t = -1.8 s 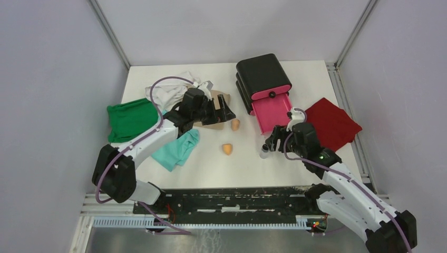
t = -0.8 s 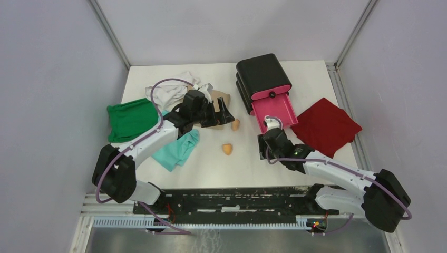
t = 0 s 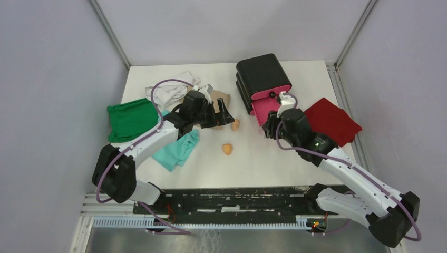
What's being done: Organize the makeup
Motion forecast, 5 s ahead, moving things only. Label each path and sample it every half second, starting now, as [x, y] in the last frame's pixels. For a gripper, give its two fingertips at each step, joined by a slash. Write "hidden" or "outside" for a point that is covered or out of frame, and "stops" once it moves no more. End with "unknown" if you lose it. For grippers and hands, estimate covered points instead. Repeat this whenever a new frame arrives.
small clear bottle with black cap: [264, 130] [270, 118] [270, 122] [274, 126] [278, 125] [278, 125] [278, 125] [278, 125] [277, 119] [272, 105] hidden
pink drawer with black knob: [274, 114] [274, 114] [274, 114] [274, 114] [274, 114] [274, 114] [274, 114] [274, 113] [273, 110] [269, 102] [265, 92]
robot's right gripper: [264, 126]/[271, 124] [269, 112]/[276, 115] [270, 116]/[275, 119] [270, 115]/[281, 121] [285, 113]/[300, 118] [283, 140]/[295, 141] [277, 139]/[289, 140] [275, 133]/[284, 133] [277, 127]/[283, 127] [274, 116]/[279, 116] [267, 104]/[274, 104]

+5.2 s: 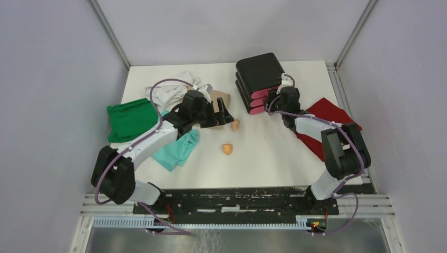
pink drawer with black knob: [263, 95] [263, 95] [263, 95] [263, 95] [263, 95] [263, 95] [263, 95] [263, 95] [265, 100] [268, 108] [268, 109]
robot's left gripper: [218, 122]/[233, 119] [218, 122]/[233, 119] [217, 122]/[233, 119] [217, 122]/[233, 119] [230, 93]/[246, 88] [235, 82]/[251, 77] [237, 82]/[252, 77] [237, 82]/[252, 77] [237, 82]/[253, 77] [237, 83]/[252, 78] [233, 85]/[249, 80]
robot's right gripper: [265, 101]/[273, 102] [268, 107]/[279, 107] [266, 113]/[275, 113] [264, 111]/[273, 111] [265, 111]/[274, 111] [265, 112]/[275, 113] [264, 108]/[271, 109] [265, 108]/[270, 108] [267, 112]/[271, 113] [273, 125]/[275, 126] [273, 130]/[280, 131]

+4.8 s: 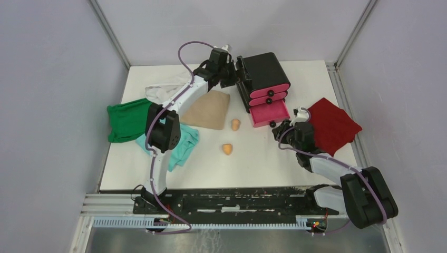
robot's left gripper: [236, 84]/[251, 79] [226, 86]/[242, 82] [211, 111]/[228, 107] [208, 116]/[225, 112] [208, 116]/[225, 112] [207, 120]/[224, 117] [195, 129]/[212, 124] [191, 132]/[209, 128] stops
robot's right gripper: [273, 130]/[278, 130] [274, 115]/[282, 117] [267, 118]/[273, 119] [261, 115]/[268, 115] [260, 118]/[267, 118] [262, 114]/[271, 114] [241, 124]/[252, 123] [234, 131]/[245, 131] [230, 126]/[240, 126] [236, 124]/[238, 124] [256, 116]/[258, 116]

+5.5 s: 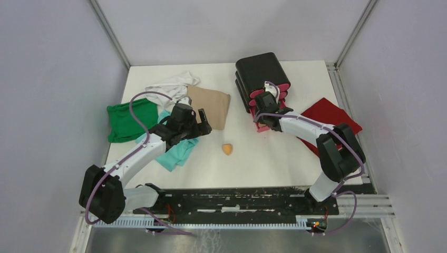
beige makeup sponge: [263, 124] hidden [273, 120] [273, 120] [273, 120] hidden hidden hidden hidden [273, 120] [271, 116]
orange makeup sponge: [227, 149] [227, 149] [227, 149] hidden [244, 125] hidden hidden [261, 123] [262, 123] [262, 123] [260, 119]
robot's left gripper: [193, 133]/[210, 128] [192, 133]/[210, 128] [187, 133]/[204, 127] [186, 133]/[204, 128] [187, 134]/[204, 128] [187, 134]/[205, 129] [190, 134]/[207, 129] [195, 129]/[212, 124] [222, 95]/[239, 91] [237, 89]/[255, 85] [241, 87]/[258, 83]
robot's right gripper: [258, 117]/[269, 118] [241, 125]/[252, 123] [228, 147]/[240, 143] [224, 151]/[234, 148] [231, 142]/[233, 142] [259, 120]/[263, 120] [259, 117]/[271, 117] [275, 122]/[287, 123] [276, 131]/[289, 134] [274, 130]/[285, 131] [271, 126]/[281, 126]

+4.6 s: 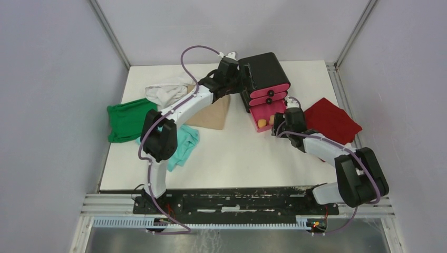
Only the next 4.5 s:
pink drawer with black knob: [270, 113] [268, 108] [265, 100] [264, 98] [264, 98] [264, 97] stops
beige makeup sponge: [273, 120] [270, 115] [266, 108] [265, 106] [265, 106] [265, 106] hidden hidden hidden hidden
orange makeup sponge: [262, 123] [259, 118] [256, 111] [256, 108] [256, 108] [256, 108] hidden hidden hidden hidden
robot's left gripper: [238, 89]/[255, 85] [241, 87]/[258, 83] [243, 87]/[259, 83] [243, 87]/[260, 83] [244, 88]/[260, 84] [244, 88]/[261, 84] [244, 88]/[261, 84] [237, 88]/[255, 85] [221, 86]/[240, 85] [195, 104]/[216, 102]
robot's right gripper: [273, 129]/[284, 129] [270, 124]/[280, 124] [264, 113]/[274, 114] [271, 114]/[281, 116] [267, 118]/[273, 119] [264, 111]/[270, 111] [264, 110]/[269, 110] [275, 105]/[289, 107] [295, 106]/[317, 111] [307, 108]/[330, 116]

